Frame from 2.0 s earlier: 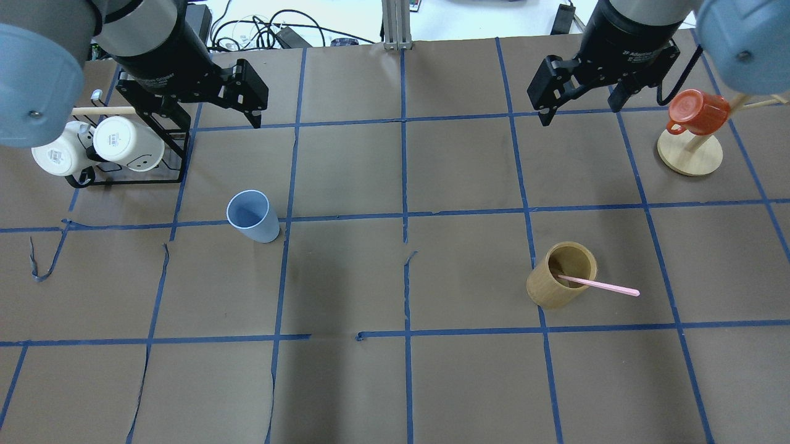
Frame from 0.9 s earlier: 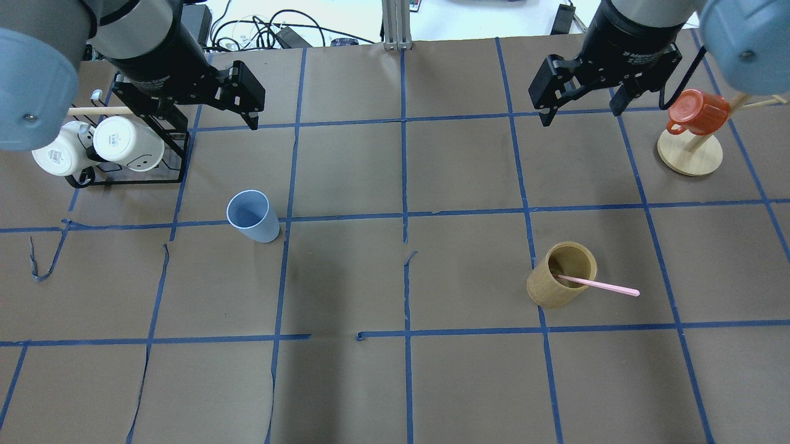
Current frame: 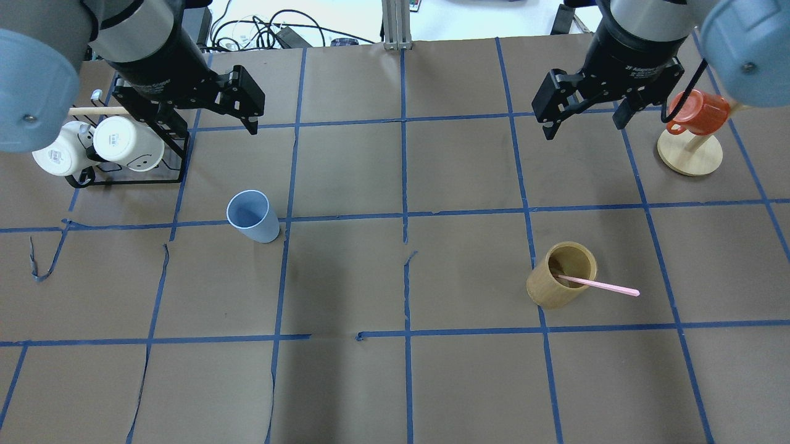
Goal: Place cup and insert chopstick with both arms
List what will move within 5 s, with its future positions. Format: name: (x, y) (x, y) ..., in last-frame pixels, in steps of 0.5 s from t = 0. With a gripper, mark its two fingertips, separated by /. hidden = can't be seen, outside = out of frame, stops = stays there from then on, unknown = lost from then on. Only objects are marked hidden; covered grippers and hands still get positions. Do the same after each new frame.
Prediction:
light blue cup: (253, 216) (253, 216) (253, 216) (253, 216) (253, 216) (253, 216) (251, 214) (273, 204) (329, 185) (384, 167) (408, 165)
robot's left gripper: (188, 132)/(253, 129) (188, 135)/(252, 131) (188, 134)/(252, 130) (210, 150)/(268, 147) (242, 183)/(290, 182) (249, 206)/(291, 206) (262, 213)/(275, 213) (270, 194)/(273, 194) (334, 173)/(336, 173) (400, 161)/(403, 160) (419, 161)/(426, 160)
robot's right gripper: (549, 134)/(614, 125) (553, 138)/(617, 127) (555, 142)/(619, 131) (556, 145)/(620, 135) (554, 139)/(618, 129) (569, 186)/(627, 165) (582, 251)/(629, 220) (588, 285)/(631, 254) (589, 300)/(629, 272) (603, 295)/(620, 284) (613, 290)/(617, 288)

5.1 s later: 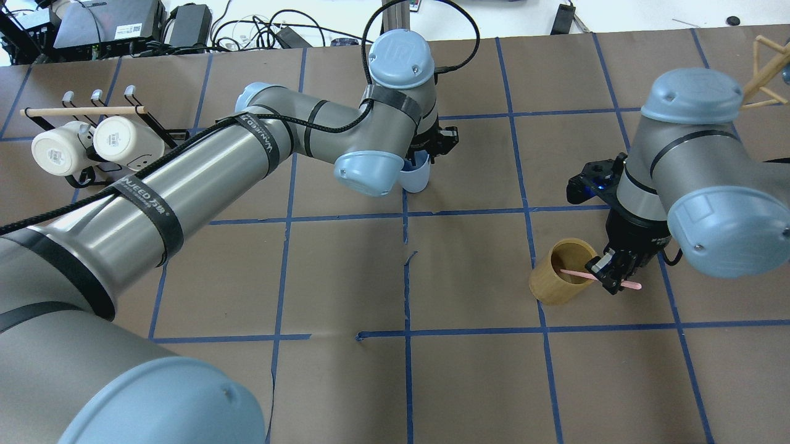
pink chopstick: (599, 279) (591, 265) (596, 241) (608, 228) (623, 206) (577, 133) (489, 123) (433, 141) (418, 154) (421, 158) hidden
tan bamboo holder: (564, 271) (553, 264) (536, 259) stops
robot's left gripper: (415, 160)/(430, 158) (392, 128)/(437, 121) (354, 100)/(407, 90) (307, 152)/(368, 144) (233, 169)/(298, 164) (181, 154)/(246, 149) (174, 150)/(240, 144) stops
robot's right gripper: (610, 289)/(614, 287) (605, 276)/(609, 274) (619, 248)/(623, 246) (633, 240)/(637, 238) (647, 216)/(652, 214) (606, 138)/(610, 136) (495, 125)/(500, 123) (429, 152)/(433, 151) (426, 163)/(430, 162) (428, 168)/(433, 167) (424, 173)/(433, 171)

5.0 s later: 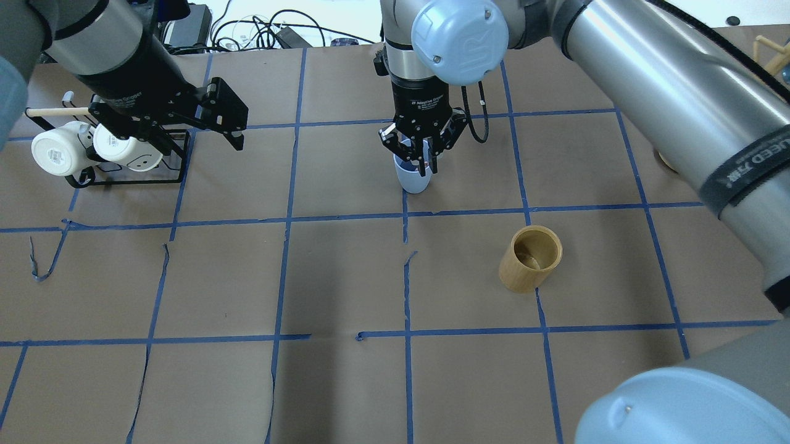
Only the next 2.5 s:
robot's right gripper: (424, 173)/(433, 171) (415, 163)/(437, 157) (469, 99)/(524, 84) (550, 96)/(614, 78) (549, 104)/(612, 86) (553, 97)/(620, 85)

